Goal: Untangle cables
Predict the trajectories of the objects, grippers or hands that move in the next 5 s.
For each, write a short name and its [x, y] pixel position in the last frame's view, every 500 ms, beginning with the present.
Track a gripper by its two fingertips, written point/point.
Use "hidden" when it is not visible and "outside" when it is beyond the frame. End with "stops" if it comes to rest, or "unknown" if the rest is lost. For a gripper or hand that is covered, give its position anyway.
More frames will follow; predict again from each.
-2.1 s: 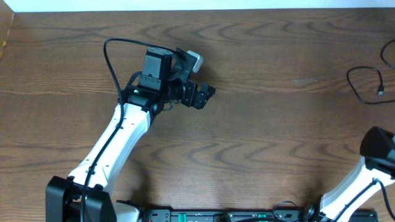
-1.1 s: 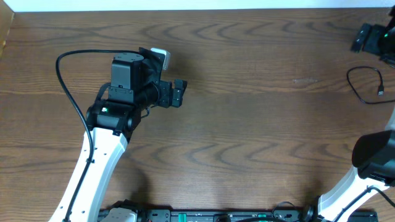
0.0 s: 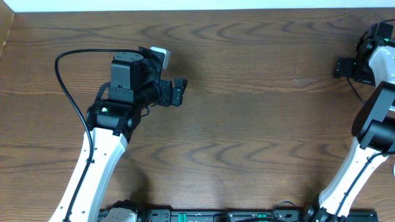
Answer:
black USB cable: [374, 80] [378, 80] [385, 77] stops
robot's left gripper: [156, 75]/[186, 82] [156, 75]/[186, 82] [156, 74]/[186, 82] [156, 75]/[185, 83] [156, 75]/[185, 83] [153, 78]/[183, 86] [145, 82]/[177, 90] [119, 95]/[156, 101] [105, 111]/[144, 113] [108, 113]/[146, 115] [110, 121]/[146, 122]
robot's right gripper: [340, 76]/[370, 82] [358, 82]/[388, 91] [388, 96]/outside [389, 96]/outside outside [390, 52]/outside outside [378, 55]/outside [335, 71]/[378, 79] [315, 94]/[352, 101] [312, 109]/[348, 117]

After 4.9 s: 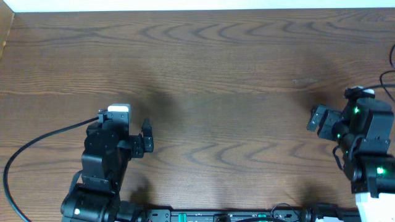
robot's left gripper: [111, 119]/[147, 120] [100, 138]/[136, 133] [98, 140]/[134, 135] [98, 140]/[134, 135] [98, 141]/[134, 135] [98, 141]/[134, 135] [98, 141]/[134, 136] [93, 140]/[129, 133] [98, 148]/[132, 141] [102, 139]/[135, 132] [108, 133]/[139, 127]
robot's right gripper: [313, 107]/[349, 116] [304, 111]/[339, 117] stops

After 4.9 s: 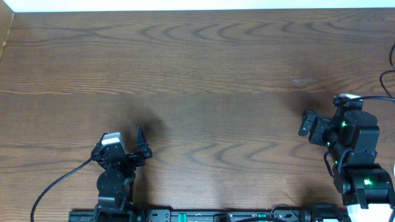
robot's left gripper: [108, 134]/[139, 128] [108, 129]/[139, 123] [108, 129]/[139, 123] [102, 130]/[134, 123] [113, 126]/[146, 125] stops
robot's right gripper: [304, 111]/[339, 116] [304, 111]/[339, 116] [304, 111]/[339, 116] [304, 111]/[339, 116] [304, 111]/[339, 116] [304, 111]/[339, 116] [304, 111]/[339, 116] [308, 107]/[344, 113] [304, 115]/[338, 120] [304, 117]/[337, 122] [299, 122]/[332, 125]

